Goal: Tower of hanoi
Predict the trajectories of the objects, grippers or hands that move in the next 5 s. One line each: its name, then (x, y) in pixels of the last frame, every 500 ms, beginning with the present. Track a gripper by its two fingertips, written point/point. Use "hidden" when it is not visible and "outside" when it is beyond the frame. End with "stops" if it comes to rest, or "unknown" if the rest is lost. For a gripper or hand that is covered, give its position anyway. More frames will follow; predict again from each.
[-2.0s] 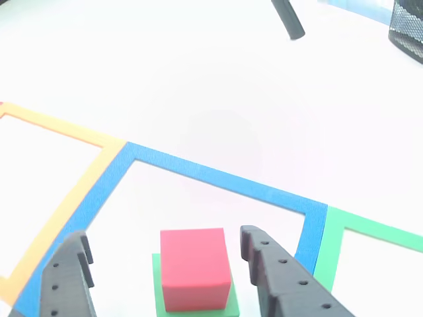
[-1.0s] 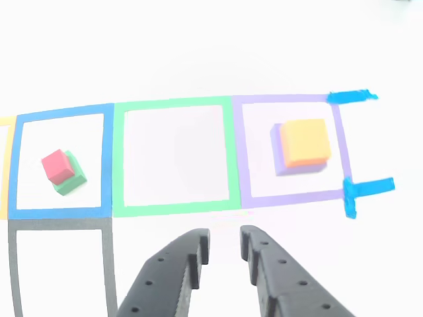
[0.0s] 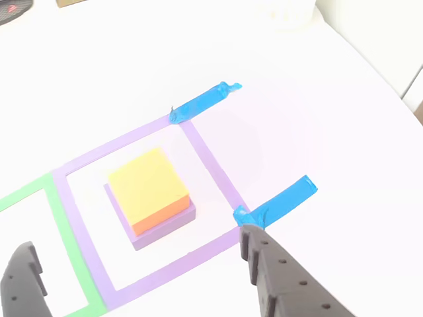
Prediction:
green block: hidden hidden hidden hidden hidden hidden hidden hidden (78, 192) (80, 193) (59, 207)
orange block: (149, 192) (121, 278) (126, 268) (156, 263) (170, 254) (171, 244) (176, 238) (182, 233) stops
black robot gripper: (28, 243)/(247, 227) (0, 254)/(247, 227) (0, 254)/(247, 227) (3, 251)/(247, 227) (24, 244)/(247, 227) (54, 238)/(247, 227) (80, 234)/(248, 227) (105, 230)/(248, 227) (115, 228)/(249, 227) stops

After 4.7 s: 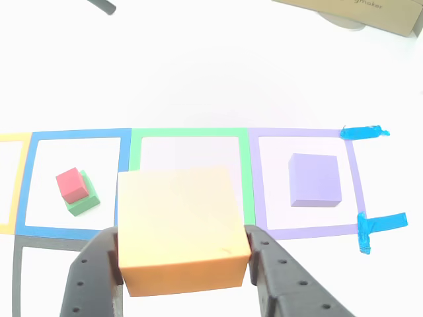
small red cube: (72, 186) hidden hidden hidden hidden hidden hidden hidden (130, 145) (169, 146) (170, 161)
green block: (81, 193) (44, 217) (7, 240) hidden hidden hidden hidden hidden (135, 155) (171, 156) (173, 173)
orange block: (184, 230) (184, 230) (184, 230) (184, 230) (184, 230) (181, 250) (208, 223) (234, 195) (259, 175) (281, 184) (303, 208)
black robot gripper: (115, 228)/(249, 227) (115, 228)/(249, 227) (115, 228)/(249, 227) (115, 228)/(249, 227) (115, 228)/(249, 227) (80, 232)/(247, 227) (119, 231)/(247, 227) (157, 230)/(247, 227) (187, 228)/(247, 227) (181, 228)/(247, 227) (115, 232)/(247, 227)

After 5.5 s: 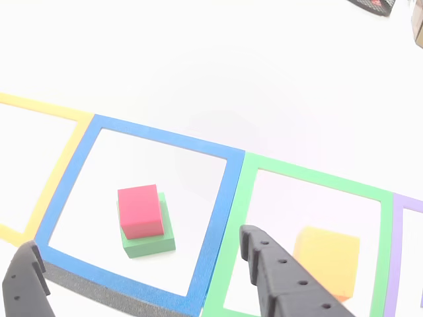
small red cube: (140, 211) (132, 248) (141, 256) (166, 253) (191, 249) (199, 256) (210, 255) stops
green block: (146, 226) (140, 269) (148, 280) (171, 280) (191, 280) (199, 284) (206, 289) (181, 291) (112, 228) (77, 201) hidden
orange block: (325, 265) (355, 305) (392, 313) (419, 316) (422, 316) (422, 316) (422, 316) hidden (270, 247) (159, 211) (62, 255)
black robot gripper: (30, 242)/(247, 227) (19, 246)/(247, 227) (19, 246)/(247, 227) (33, 242)/(247, 227) (72, 234)/(247, 227) (147, 228)/(247, 227) (169, 228)/(248, 227) stops

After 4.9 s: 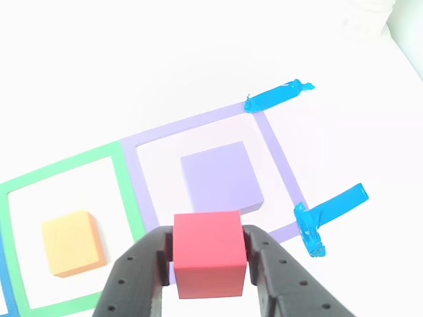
small red cube: (210, 255) (210, 255) (210, 255) (210, 255) (208, 263) (239, 239) (291, 190) (343, 166) (404, 183) hidden hidden
green block: hidden hidden hidden hidden hidden hidden hidden (110, 162) (144, 139) (135, 179) (139, 205)
orange block: (74, 244) (4, 314) hidden hidden hidden hidden hidden (224, 168) (277, 165) (326, 220) (360, 252)
black robot gripper: (169, 228)/(248, 227) (169, 228)/(248, 227) (169, 228)/(248, 227) (169, 228)/(248, 227) (117, 230)/(247, 227) (118, 231)/(247, 227) (172, 230)/(247, 227) (205, 230)/(247, 227) (199, 229)/(247, 227) (76, 236)/(247, 227) (41, 239)/(247, 227)

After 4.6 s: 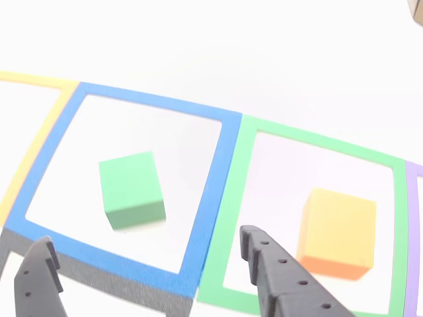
small red cube: hidden hidden hidden hidden hidden hidden hidden hidden (422, 235) (369, 207) (337, 181)
green block: (132, 190) (141, 208) (149, 227) (159, 239) (169, 243) (177, 246) (198, 252) stops
orange block: (336, 234) (366, 257) (395, 280) (415, 296) (419, 302) (422, 307) (422, 312) (422, 316) (312, 259) (230, 213) (195, 200)
black robot gripper: (46, 238)/(247, 227) (39, 240)/(247, 227) (33, 241)/(247, 227) (37, 241)/(247, 227) (58, 236)/(247, 227) (88, 231)/(247, 227) (141, 228)/(248, 227) stops

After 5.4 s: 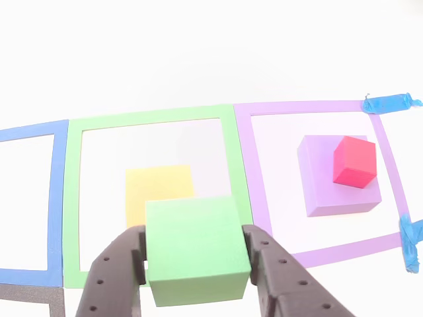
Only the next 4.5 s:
small red cube: (355, 162) (403, 213) (422, 209) (422, 216) (422, 220) (383, 241) (288, 152) (211, 110) (178, 157) (148, 249)
green block: (198, 252) (198, 252) (198, 252) (198, 252) (195, 263) (164, 292) (113, 205) (93, 168) (24, 248) hidden
orange block: (161, 204) (177, 260) (187, 260) (186, 267) (186, 274) (160, 292) (116, 205) (96, 169) (28, 248) (0, 316)
black robot gripper: (141, 228)/(248, 227) (141, 228)/(248, 227) (141, 228)/(248, 227) (141, 228)/(248, 227) (102, 230)/(247, 227) (161, 229)/(247, 227) (205, 230)/(247, 227) (205, 230)/(247, 227) (96, 230)/(247, 227) (68, 234)/(247, 227)

